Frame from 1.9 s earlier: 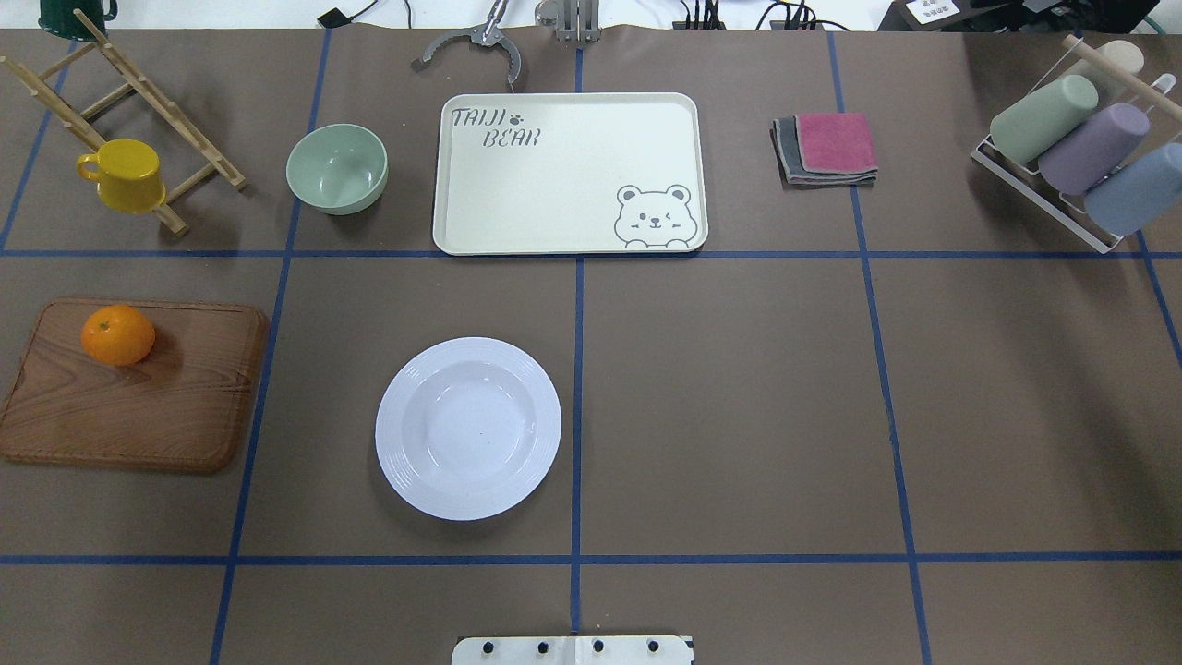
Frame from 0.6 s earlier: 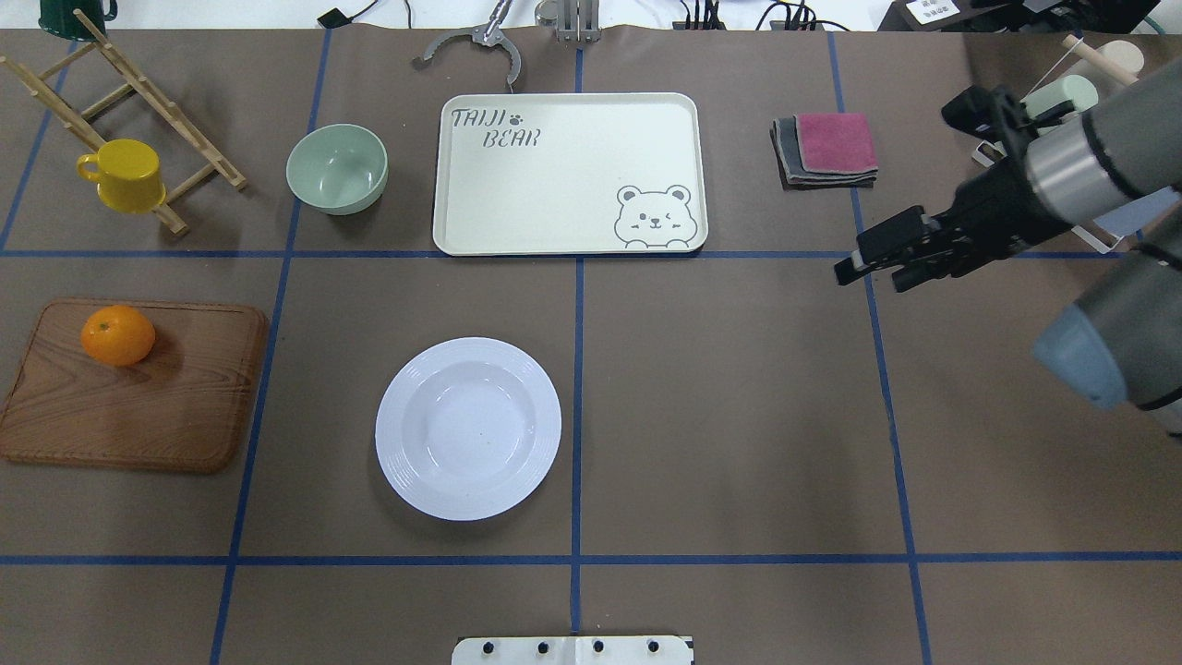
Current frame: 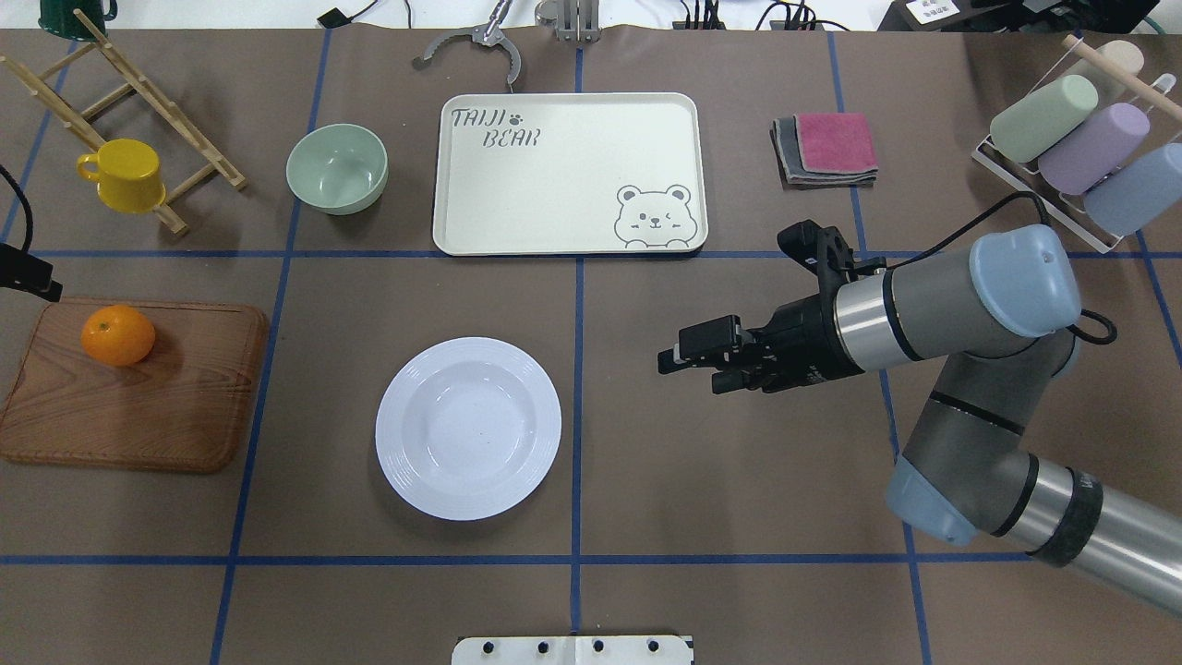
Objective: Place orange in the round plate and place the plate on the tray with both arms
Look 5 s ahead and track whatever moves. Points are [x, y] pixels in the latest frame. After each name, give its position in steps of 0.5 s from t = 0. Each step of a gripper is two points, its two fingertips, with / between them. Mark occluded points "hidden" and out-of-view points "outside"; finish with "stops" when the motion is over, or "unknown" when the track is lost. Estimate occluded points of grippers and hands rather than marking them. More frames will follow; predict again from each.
orange: [118, 336] [118, 336] [118, 336] [118, 336] [118, 336] [138, 327] [183, 313] [283, 313] [352, 351] [391, 399] [426, 438]
robot's left gripper: outside/[54, 292] [48, 307]/[119, 305] [67, 312]/[135, 309] [82, 319]/[150, 315] [87, 329]/[155, 325] [104, 335]/[161, 332] [157, 311]/[213, 304] [272, 315]/[326, 301] [333, 356]/[388, 343] [369, 405]/[426, 395] [401, 441]/[459, 432]
robot's right gripper: [660, 366]/[710, 385] [618, 406]/[665, 425] [607, 418]/[655, 436] [603, 426]/[651, 443] [603, 427]/[650, 444] [586, 430]/[635, 447] [553, 419]/[600, 436] [544, 407]/[588, 424] [525, 396]/[570, 413] [508, 394]/[554, 411] [500, 404]/[541, 418]

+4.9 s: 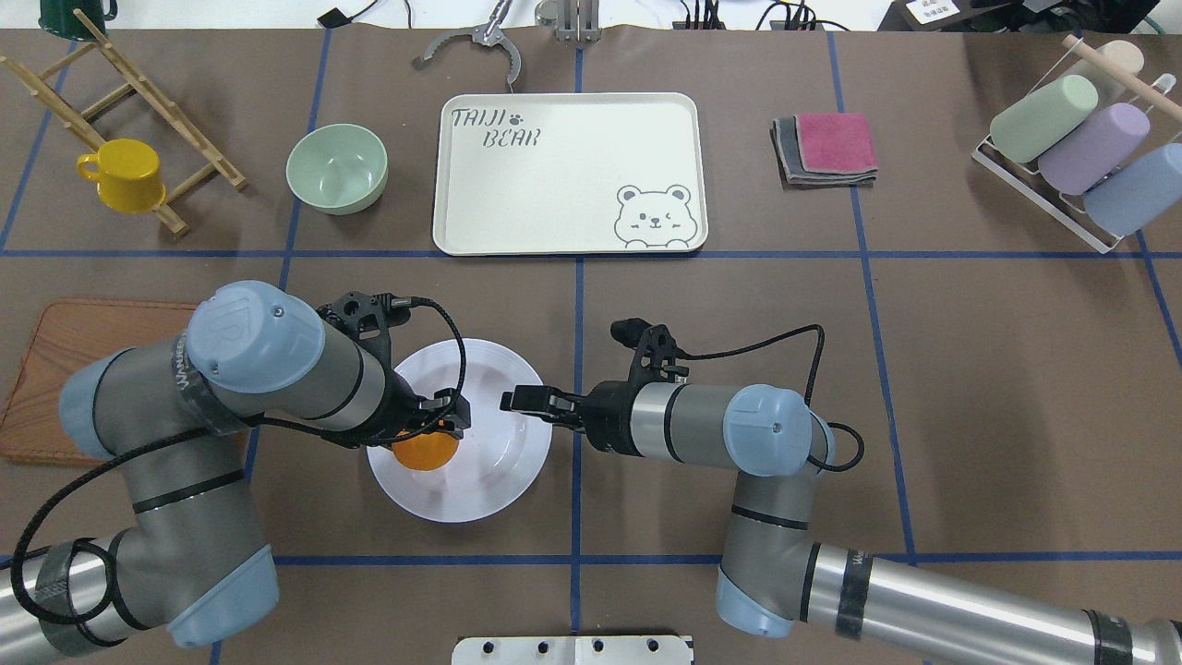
orange: [425, 438] [431, 439] [418, 428] [403, 415] [395, 377] [417, 269] [488, 164] [541, 143] [565, 150] [567, 158] [569, 164]
white round plate: [458, 430] [437, 430] [436, 432] [436, 433] [423, 390] [441, 284] [501, 183] [548, 159] [570, 166] [573, 176] [575, 183]
robot's left gripper: [396, 437]/[454, 428] [405, 441]/[463, 432] [398, 423]/[462, 414] [378, 394]/[451, 383] [287, 350]/[372, 349] [194, 272]/[279, 286] [144, 218]/[228, 238] [143, 205]/[225, 224] [141, 203]/[223, 223] [136, 198]/[218, 217] [132, 196]/[215, 215]
robot's right gripper: [501, 402]/[543, 417] [510, 416]/[516, 418] [515, 419]/[518, 420] [503, 412]/[505, 413] [494, 374]/[496, 375] [522, 270]/[523, 272] [568, 199]/[569, 202] [596, 189]/[596, 191] [611, 200]/[612, 202] [607, 199]/[614, 218] [599, 183]/[640, 235]

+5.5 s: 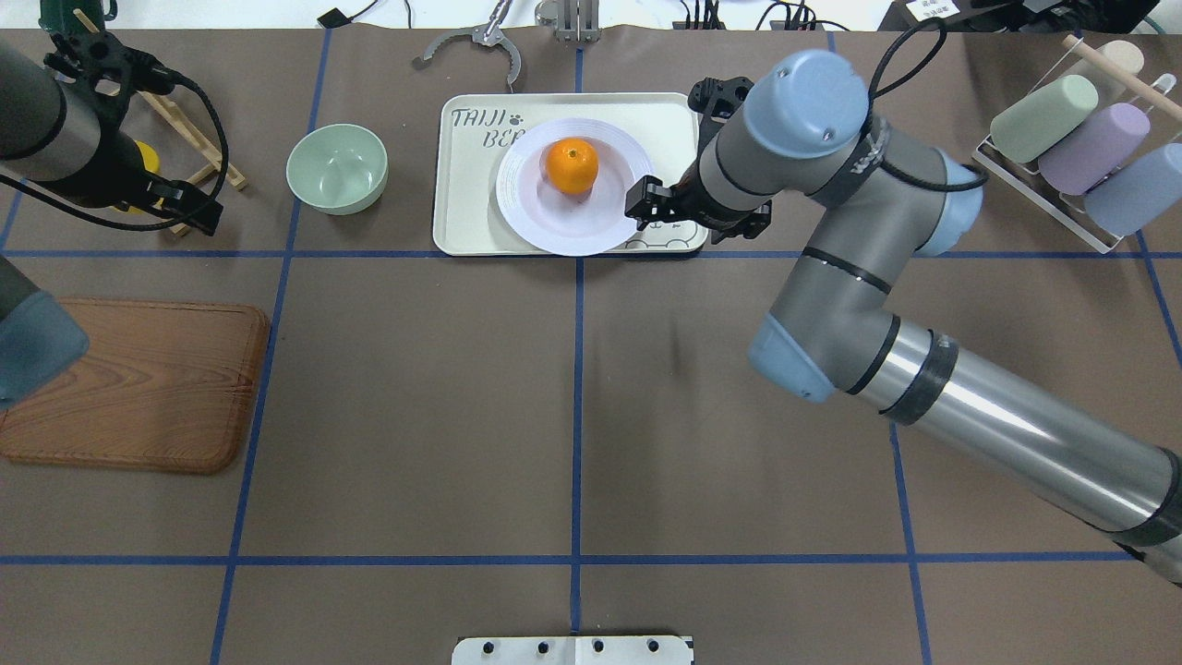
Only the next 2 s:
robot's left gripper: [130, 201]/[209, 226] [71, 213]/[144, 239] outside outside outside
robot's right gripper: [642, 224]/[709, 238] [806, 183]/[874, 179] [1050, 125]/[1126, 117] outside outside

